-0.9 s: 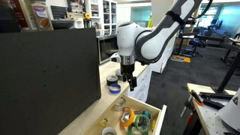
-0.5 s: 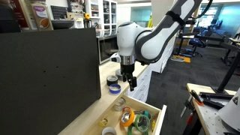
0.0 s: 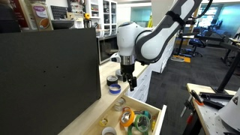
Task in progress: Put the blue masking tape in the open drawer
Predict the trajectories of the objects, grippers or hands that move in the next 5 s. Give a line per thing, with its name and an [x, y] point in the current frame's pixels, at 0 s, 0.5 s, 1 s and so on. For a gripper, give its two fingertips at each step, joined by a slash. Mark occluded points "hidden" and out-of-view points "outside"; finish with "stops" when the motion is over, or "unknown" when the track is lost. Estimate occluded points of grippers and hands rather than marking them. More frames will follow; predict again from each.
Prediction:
blue masking tape: [115, 89] [115, 89] [115, 89] [115, 89] [115, 89] [115, 89] [115, 89] [115, 89] [116, 88] [121, 90] [132, 94]
robot gripper: [125, 82]/[132, 90] [125, 82]/[132, 90] [123, 83]/[130, 92] [122, 85]/[128, 94] [120, 87]/[126, 95] [116, 87]/[122, 95] [113, 89]/[118, 95] [115, 90]/[117, 93] [118, 90]/[119, 92] [124, 92]/[125, 94] [136, 97]/[137, 98]

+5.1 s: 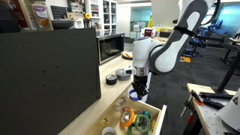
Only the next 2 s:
blue masking tape: [135, 95] [136, 101] [137, 106] [138, 110] [137, 111]
robot gripper: [139, 98]/[140, 100] [141, 103]/[142, 105] [142, 109]/[143, 111] [139, 110]/[141, 113] [131, 105]/[136, 111]

